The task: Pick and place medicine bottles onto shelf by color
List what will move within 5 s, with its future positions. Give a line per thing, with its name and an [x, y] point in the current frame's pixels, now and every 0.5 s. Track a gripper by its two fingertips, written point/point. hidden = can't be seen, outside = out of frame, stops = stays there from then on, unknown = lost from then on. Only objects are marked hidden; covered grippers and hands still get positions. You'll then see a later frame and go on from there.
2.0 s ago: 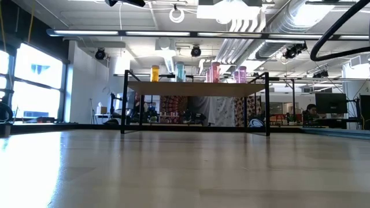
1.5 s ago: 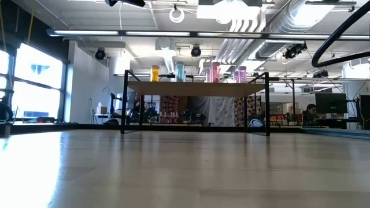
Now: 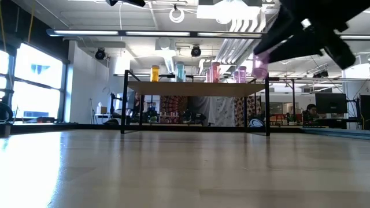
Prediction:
purple medicine bottle: [261, 61] [243, 51] [252, 50] [261, 50] [269, 49] [259, 56] [249, 62] [241, 46] [253, 30] [262, 38] [260, 53]
robot's right gripper: [256, 55]/[261, 62] [240, 44]/[245, 46] [240, 54]/[245, 54] [244, 66]/[249, 65] [266, 46]/[271, 47] [261, 50]/[266, 51] [248, 57]/[253, 57] [234, 42]/[239, 42] [244, 20]/[248, 21] [267, 37]/[271, 38] [257, 48]/[260, 50]

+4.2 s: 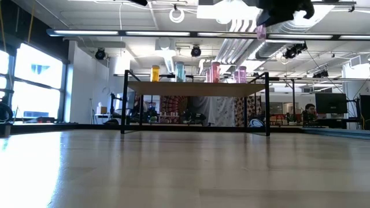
purple medicine bottle: [261, 27] [262, 44] [255, 57] [249, 64] [244, 70] stops
robot's right gripper: [257, 24]/[261, 25] [266, 45]/[270, 46] [252, 52]/[255, 54] [243, 62]/[246, 63] [240, 67]/[244, 68] [241, 70]/[244, 71] [241, 71]/[245, 72] [241, 71]/[247, 72] [242, 69]/[247, 71] [244, 71]/[249, 72] [245, 72]/[251, 73]

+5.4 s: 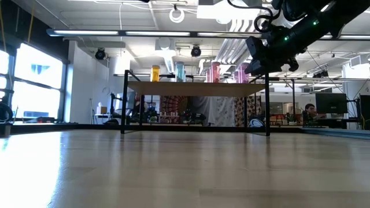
robot's left gripper: [150, 1]/outside [150, 1]/outside [126, 20]/[130, 6] [84, 30]/[101, 14] [6, 55]/[39, 53] outside/[8, 98] outside outside outside/[15, 131] outside/[2, 133] outside
robot's right gripper: [245, 72]/[250, 74] [247, 71]/[252, 74] [239, 48]/[241, 57] [247, 24]/[247, 34] [269, 14]/[265, 23] [271, 16]/[266, 25] [272, 19]/[267, 28] [272, 22]/[268, 31] stops

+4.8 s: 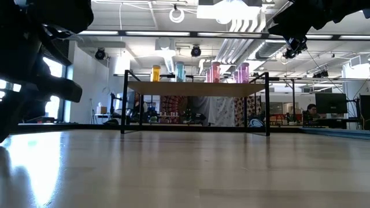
yellow medicine bottle: hidden [0, 135] [2, 134] [47, 110] [101, 79] [142, 39] [140, 9] [135, 4] [138, 21] [145, 42] [152, 55]
robot's left gripper: outside outside outside [20, 128]/[32, 128] [102, 90]/[108, 86] [142, 50]/[145, 45] [144, 19]/[144, 14] [137, 11]/[137, 4] [142, 27]/[144, 23] [143, 44]/[149, 42] [156, 59]/[162, 57]
robot's right gripper: [272, 23]/[268, 32] [272, 23]/[268, 32] [272, 23]/[268, 32] [269, 12]/[265, 23] outside/[256, 3] outside outside outside outside outside outside

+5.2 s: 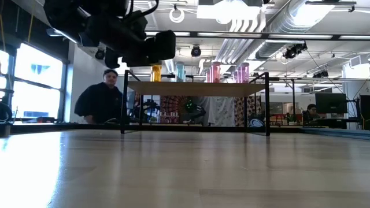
yellow medicine bottle: [156, 58] [156, 63] [156, 68] [157, 71] stops
robot's left gripper: [155, 63]/[162, 62] [156, 69]/[162, 68] [155, 74]/[161, 74] [155, 76]/[161, 75] [154, 77]/[163, 77] [153, 76]/[165, 75] [152, 73]/[165, 72] [156, 51]/[168, 47] [153, 8]/[163, 5] [151, 34]/[157, 30] [145, 41]/[149, 37]
robot's right gripper: outside outside/[232, 2] outside/[233, 4] outside/[233, 4] outside/[233, 4] outside/[233, 4] outside/[233, 5] outside/[233, 5] [230, 1]/[234, 8] [231, 6]/[235, 12] [221, 2]/[226, 10]

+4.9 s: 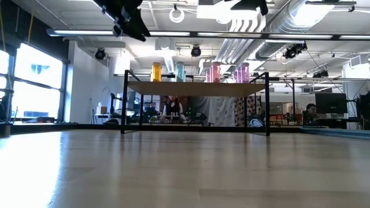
robot's left gripper: [146, 40]/[150, 36] [143, 55]/[148, 52] [150, 66]/[156, 63] [157, 74]/[160, 72] [161, 73]/[162, 73] [158, 76]/[159, 76] [156, 78]/[157, 77] [150, 74]/[151, 73] [141, 67]/[141, 67] [145, 73]/[146, 73] [148, 72]/[148, 72]
robot's right gripper: [225, 1]/[230, 9] [217, 12]/[223, 20] [218, 14]/[224, 20] [218, 14]/[224, 21] [219, 18]/[225, 24] stops

